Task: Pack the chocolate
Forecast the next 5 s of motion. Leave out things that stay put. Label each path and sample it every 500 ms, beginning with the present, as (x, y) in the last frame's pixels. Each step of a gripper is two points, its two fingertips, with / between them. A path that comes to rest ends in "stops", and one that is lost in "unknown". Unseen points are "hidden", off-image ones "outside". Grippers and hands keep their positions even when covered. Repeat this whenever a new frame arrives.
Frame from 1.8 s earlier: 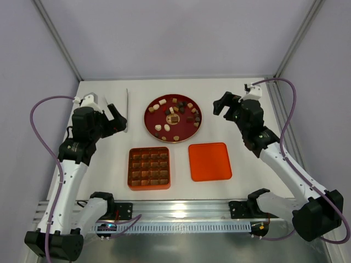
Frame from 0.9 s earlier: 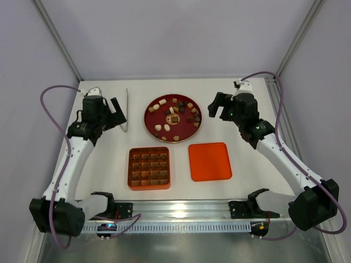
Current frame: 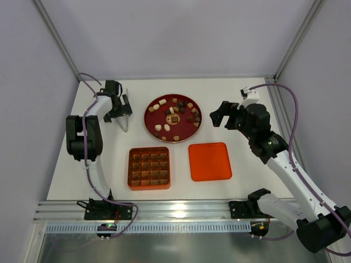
metal tongs: (120, 111) (120, 111) (120, 111) (120, 108) (121, 104) (124, 101) (138, 107) (156, 117) (161, 128) (161, 132) (161, 132)
robot's left gripper: (112, 122)/(129, 116) (113, 122)/(129, 117) (115, 120)/(129, 116) (119, 120)/(128, 117) (118, 110)/(125, 108) (118, 110)/(126, 108) (132, 111)/(139, 110) (154, 121)/(162, 122) (156, 133)/(163, 134) stops

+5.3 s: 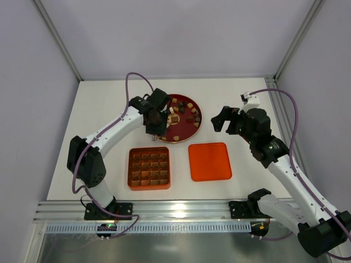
metal tongs: (161, 131) (162, 131) (163, 131) (163, 130) (164, 130) (164, 129) (164, 129) (164, 129) (164, 125) (160, 126) (150, 140)
white oval chocolate: (167, 128) hidden hidden hidden hidden hidden hidden hidden hidden hidden (160, 133)
robot's left gripper: (157, 135)/(164, 136) (158, 136)/(165, 136) (159, 134)/(165, 135) (160, 134)/(167, 135) (160, 134)/(167, 135) (160, 133)/(167, 134) (161, 132)/(167, 134) (161, 133)/(166, 134) (161, 129)/(166, 131) (158, 128)/(163, 129) (146, 143)/(151, 144)

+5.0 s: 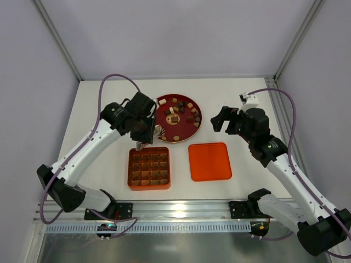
metal tongs: (150, 138) (148, 154) (149, 157) (150, 157) (151, 157) (153, 149) (159, 129) (155, 125) (154, 126) (154, 128) (154, 129)
white oval chocolate: (160, 131) (162, 147) (162, 150) (163, 151) (164, 155) stops
robot's left gripper: (147, 141)/(152, 142) (143, 157)/(149, 158) (144, 161)/(149, 162) (145, 160)/(151, 161) (145, 160)/(151, 161) (148, 151)/(155, 152) (152, 131)/(159, 133) (148, 128)/(156, 130) (148, 130)/(155, 132) stops

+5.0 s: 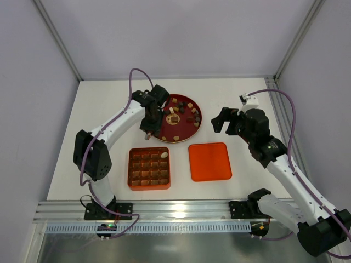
metal tongs: (154, 129) (154, 129) (154, 129) (153, 130) (153, 130) (154, 125) (153, 124) (149, 127) (141, 141) (140, 152) (140, 155)
white rounded chocolate: hidden hidden hidden hidden hidden hidden hidden hidden (150, 136) (153, 146) (154, 152)
robot's left gripper: (149, 133)/(156, 134) (149, 133)/(156, 134) (148, 133)/(156, 135) (148, 134)/(155, 135) (149, 134)/(154, 135) (150, 130)/(155, 131) (149, 130)/(154, 131) (145, 130)/(150, 131) (137, 144)/(143, 145) (135, 155)/(141, 156) (135, 158)/(140, 159)

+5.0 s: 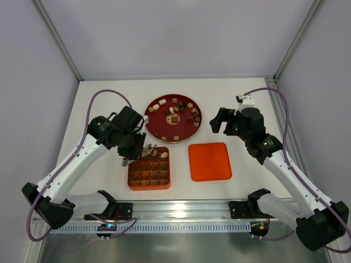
metal tongs: (140, 156) (140, 155) (140, 154) (140, 154) (140, 153) (147, 136) (164, 115) (168, 114) (170, 115) (170, 116) (171, 119)
robot's left gripper: (135, 158)/(140, 159) (135, 157)/(140, 159) (135, 157)/(141, 158) (135, 156)/(141, 158) (134, 156)/(141, 158) (142, 137)/(149, 139) (160, 118)/(168, 120) (163, 120)/(171, 122) (165, 122)/(172, 124) stops

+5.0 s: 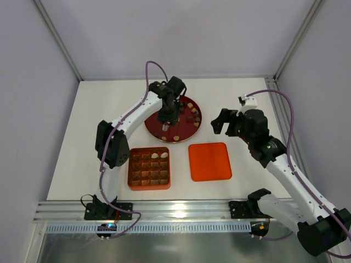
metal tongs: (171, 119) (172, 121) (171, 119) (170, 117) (167, 117) (156, 126) (142, 143) (136, 153) (134, 158) stops
brown square chocolate: hidden hidden hidden hidden hidden (165, 120) (152, 137) (147, 146) (145, 151) stops
robot's left gripper: (166, 124)/(173, 125) (168, 125)/(174, 126) (166, 124)/(171, 126) (166, 123)/(171, 125) (165, 121)/(170, 123) (150, 131)/(156, 132) (136, 147)/(142, 148) (130, 156)/(137, 157) (129, 161)/(136, 162) stops

